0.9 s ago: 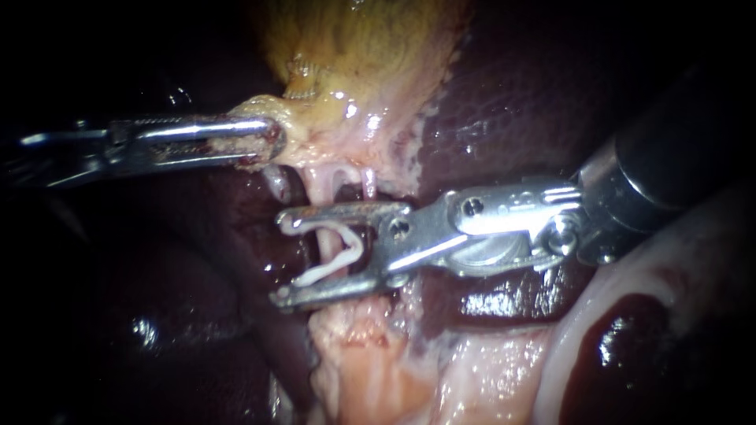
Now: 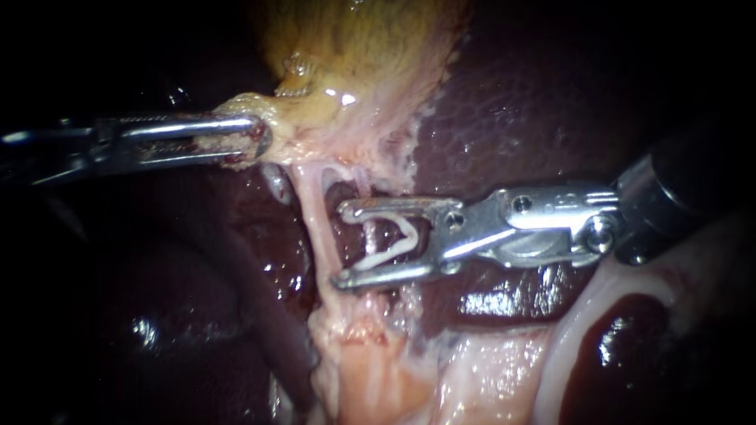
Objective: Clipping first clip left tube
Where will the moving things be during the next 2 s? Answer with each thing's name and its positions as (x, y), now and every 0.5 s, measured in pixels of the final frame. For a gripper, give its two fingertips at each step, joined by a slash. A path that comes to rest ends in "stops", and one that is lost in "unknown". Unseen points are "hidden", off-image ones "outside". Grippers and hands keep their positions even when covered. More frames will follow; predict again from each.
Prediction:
white surgical clip: (387, 240) (379, 251) (358, 264) (325, 301) (314, 338)
thick pale pink tube: (319, 234) (318, 234) (317, 235) (315, 242) (307, 257)
right gripper: (340, 209)/(333, 283) (336, 222)/(328, 292) (318, 239)/(308, 303) (283, 277)/(276, 341) (265, 314)/(260, 380)

